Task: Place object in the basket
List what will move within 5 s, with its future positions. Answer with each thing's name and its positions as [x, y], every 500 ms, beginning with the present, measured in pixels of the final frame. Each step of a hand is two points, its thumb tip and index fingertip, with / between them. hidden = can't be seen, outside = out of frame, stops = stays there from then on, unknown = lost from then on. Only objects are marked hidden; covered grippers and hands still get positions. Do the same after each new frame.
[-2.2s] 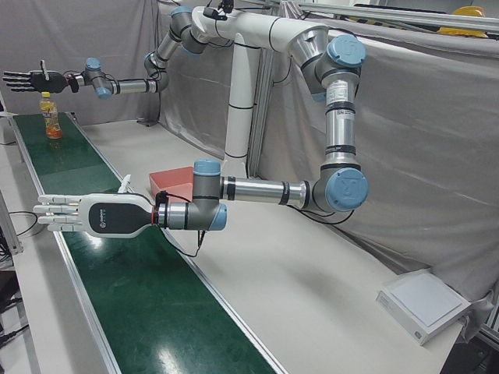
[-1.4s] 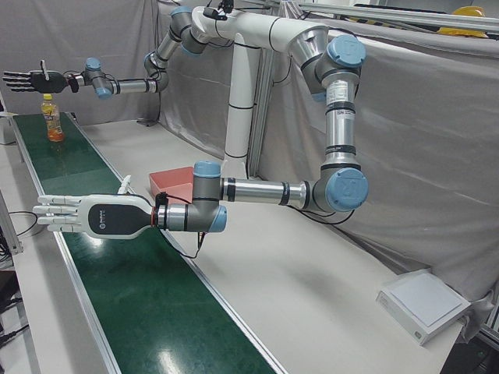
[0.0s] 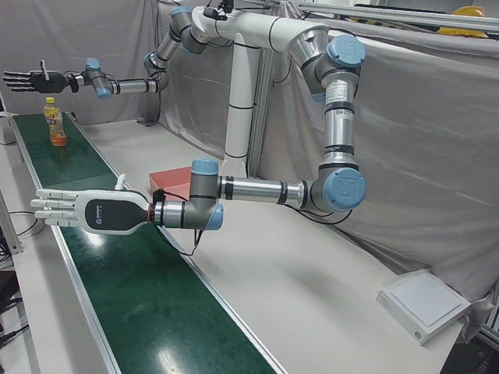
orange drink bottle with yellow cap: [55, 123] [56, 124] [57, 125] [58, 127] [59, 128] [60, 130] [61, 132] [63, 133] [64, 135] [65, 137] [66, 139]

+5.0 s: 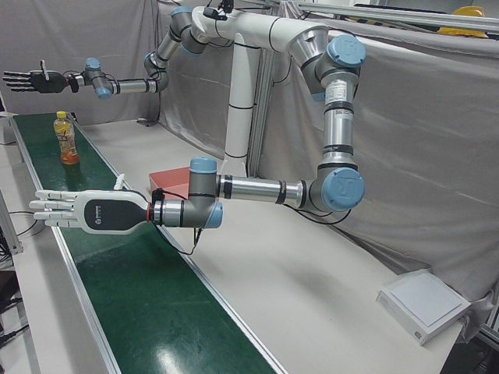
orange drink bottle with yellow cap: [66, 139] [68, 141] [69, 143] [70, 145] [71, 147] [72, 149] [73, 151] [75, 153] [76, 155] [78, 158] [79, 160]

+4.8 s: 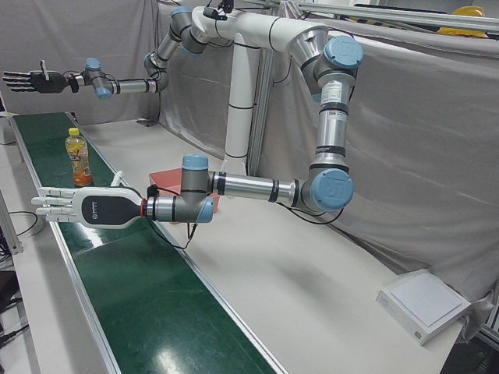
orange drink bottle with yellow cap: [79, 159] [80, 161] [82, 163] [84, 166] [85, 169] [87, 172] [88, 174] [90, 176] [92, 174] [94, 167] [96, 160]
right robot hand: [121, 172]/[39, 190] [121, 170]/[38, 188] [121, 169]/[36, 185] [120, 165]/[38, 178] [119, 161]/[39, 174] [118, 159]/[41, 170] [118, 158]/[42, 169] [118, 157]/[43, 167] [117, 155]/[49, 163] [114, 151]/[62, 156] [111, 147]/[75, 149]

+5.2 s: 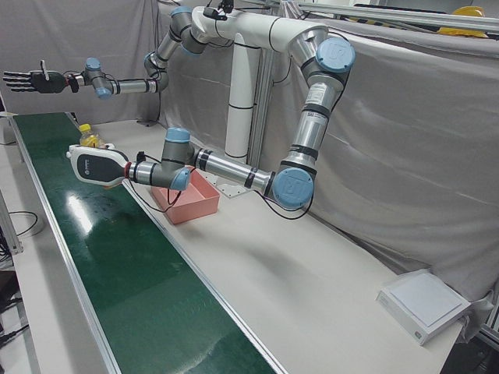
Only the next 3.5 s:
orange drink bottle with yellow cap: [97, 158] [121, 147] [137, 144] [151, 143] [165, 142] [177, 156] [189, 173] [201, 190]
right robot hand: [110, 146]/[80, 147] [132, 138]/[105, 138] [146, 135]/[122, 135] [159, 134]/[137, 133] [172, 132]/[153, 131] [180, 134]/[152, 134] [186, 137]/[148, 138] [193, 141]/[145, 142]

